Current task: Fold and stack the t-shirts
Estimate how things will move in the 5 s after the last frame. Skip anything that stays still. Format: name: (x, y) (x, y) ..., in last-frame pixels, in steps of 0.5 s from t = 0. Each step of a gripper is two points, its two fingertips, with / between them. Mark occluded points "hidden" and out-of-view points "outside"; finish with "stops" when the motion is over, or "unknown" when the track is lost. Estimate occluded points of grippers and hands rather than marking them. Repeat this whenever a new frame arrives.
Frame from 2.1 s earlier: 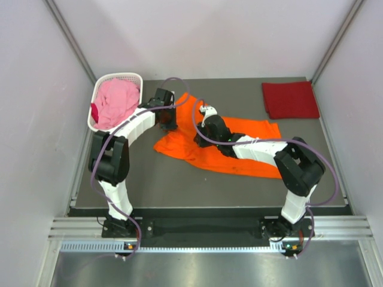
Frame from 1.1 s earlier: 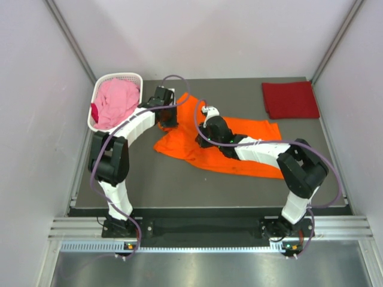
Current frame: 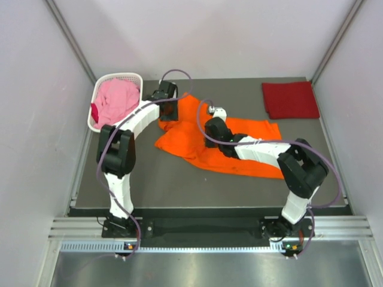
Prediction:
orange t-shirt: (218, 141) (218, 141) (218, 141) (214, 141) (210, 143) stops
robot's left gripper: (170, 120)/(176, 120) (152, 146)/(158, 145) (159, 147)/(159, 147) (147, 155)/(147, 155) (143, 166)/(143, 166) (147, 149)/(151, 148) (162, 147)/(166, 146) (161, 144)/(164, 143) (163, 134)/(166, 133) (178, 126)/(181, 125) (169, 105)/(176, 104)
robot's right gripper: (205, 139)/(208, 139) (224, 149)/(227, 149) (238, 157)/(241, 158) (248, 162)/(251, 162) (250, 163)/(252, 164) (251, 161)/(254, 162) (266, 166)/(269, 167) (274, 169)/(277, 171) (276, 153)/(281, 156) (280, 153)/(286, 157) (268, 128)/(277, 130)

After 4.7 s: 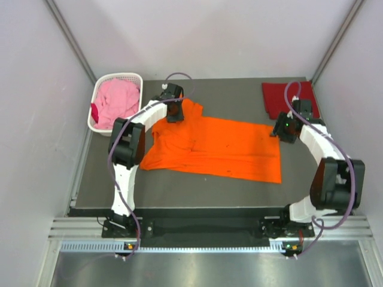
robot's left gripper: (176, 122)/(181, 121) (166, 100)/(173, 99) (171, 101)/(178, 100) (181, 100)/(181, 100) (175, 96)/(175, 96) (172, 95)/(172, 95) (169, 101)/(169, 101) (164, 107)/(164, 107) (160, 116)/(160, 116) (158, 132)/(158, 132) (156, 138)/(156, 138)
robot's right gripper: (272, 136)/(281, 139) (269, 128)/(278, 129) (270, 128)/(279, 129) (273, 128)/(276, 128) (277, 125)/(277, 125) (279, 121)/(279, 121) (282, 124)/(282, 124) (283, 128)/(283, 128) (283, 134)/(283, 134) (282, 143)/(282, 143) (282, 149)/(286, 150)

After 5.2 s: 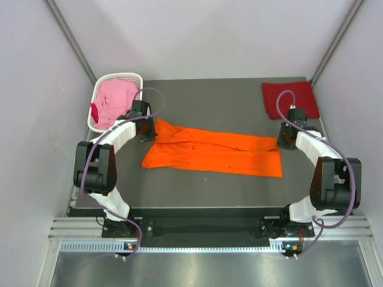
robot's left gripper: (155, 139)/(155, 139) (155, 141)/(155, 141) (154, 141)/(154, 141) (149, 139)/(150, 138) (170, 138)/(172, 137) (165, 146)/(167, 145) (160, 145)/(162, 145) stops
robot's right gripper: (279, 146)/(283, 147) (275, 144)/(278, 145) (277, 146)/(279, 147) (285, 148)/(289, 149) (278, 164)/(282, 167) (277, 169)/(280, 173) (282, 172)/(282, 172) stops

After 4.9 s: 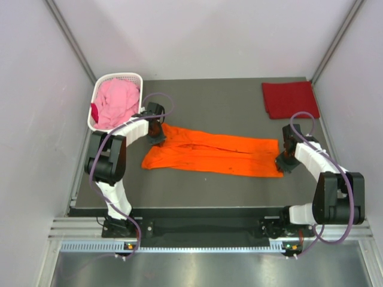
robot's right gripper: (281, 171)/(281, 171) (280, 171)/(280, 172) (279, 173)/(279, 173) (280, 172)/(280, 172) (279, 179)/(279, 179) (283, 171)/(284, 173) (276, 175)/(278, 177) (279, 176)/(279, 176) (282, 179)/(282, 179) (282, 184)/(283, 185) (282, 168)/(285, 171)

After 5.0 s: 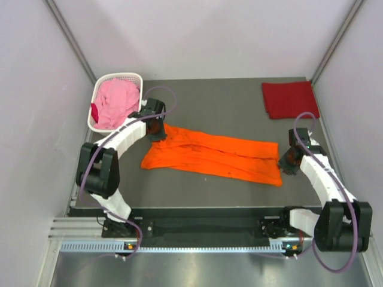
robot's left gripper: (160, 141)/(163, 140) (159, 157)/(161, 156) (156, 151)/(159, 150) (161, 155)/(163, 154) (160, 152)/(163, 151) (166, 132)/(172, 131) (170, 141)/(173, 141) (169, 141)/(169, 141) (167, 143)/(167, 143) (167, 152)/(167, 152) (168, 153)/(168, 153)
robot's right gripper: (281, 169)/(284, 171) (273, 167)/(276, 168) (278, 161)/(282, 164) (277, 180)/(279, 182) (281, 178)/(284, 181) (278, 153)/(281, 156) (276, 153)/(278, 155) (281, 156)/(281, 156) (282, 152)/(282, 152) (279, 151)/(281, 152) (275, 153)/(278, 156)

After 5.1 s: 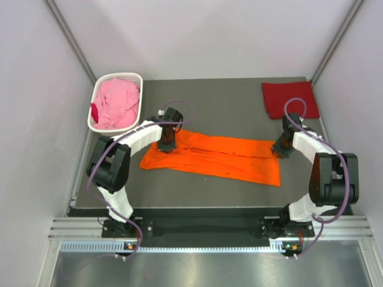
robot's left gripper: (168, 153)/(168, 153) (169, 150)/(169, 150) (168, 157)/(169, 157) (173, 137)/(177, 137) (154, 139)/(160, 138) (161, 142)/(164, 141) (159, 145)/(160, 145) (156, 161)/(157, 161) (149, 143)/(152, 142) (151, 139)/(155, 138) (149, 137)/(153, 136)
robot's right gripper: (275, 154)/(278, 156) (277, 156)/(277, 156) (281, 155)/(281, 155) (281, 155)/(283, 157) (260, 139)/(265, 141) (189, 130)/(195, 128) (175, 138)/(182, 135) (179, 151)/(182, 150) (184, 151)/(187, 150) (186, 152)/(191, 150) (195, 156)/(200, 155)

